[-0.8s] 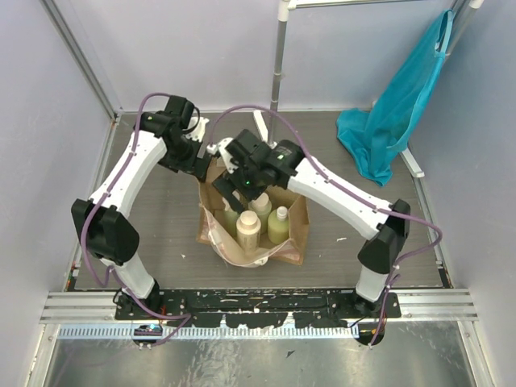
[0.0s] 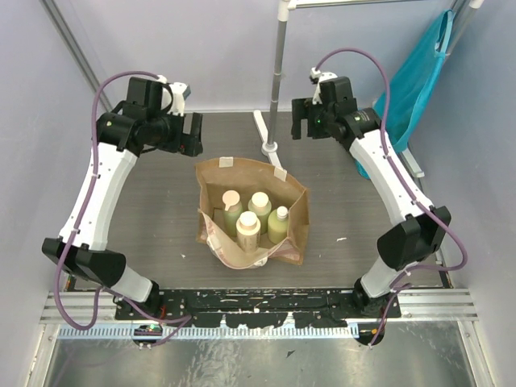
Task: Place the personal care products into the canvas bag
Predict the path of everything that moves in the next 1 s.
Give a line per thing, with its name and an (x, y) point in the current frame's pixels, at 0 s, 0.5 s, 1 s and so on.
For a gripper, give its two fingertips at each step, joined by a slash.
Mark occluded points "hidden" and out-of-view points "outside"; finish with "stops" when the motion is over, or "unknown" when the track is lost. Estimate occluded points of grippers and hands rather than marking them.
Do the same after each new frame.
robot's left gripper: (173, 142)/(201, 148) (160, 139)/(187, 136) (155, 130)/(182, 127)
robot's right gripper: (293, 132)/(322, 129) (318, 129)/(346, 130) (328, 127)/(357, 129)

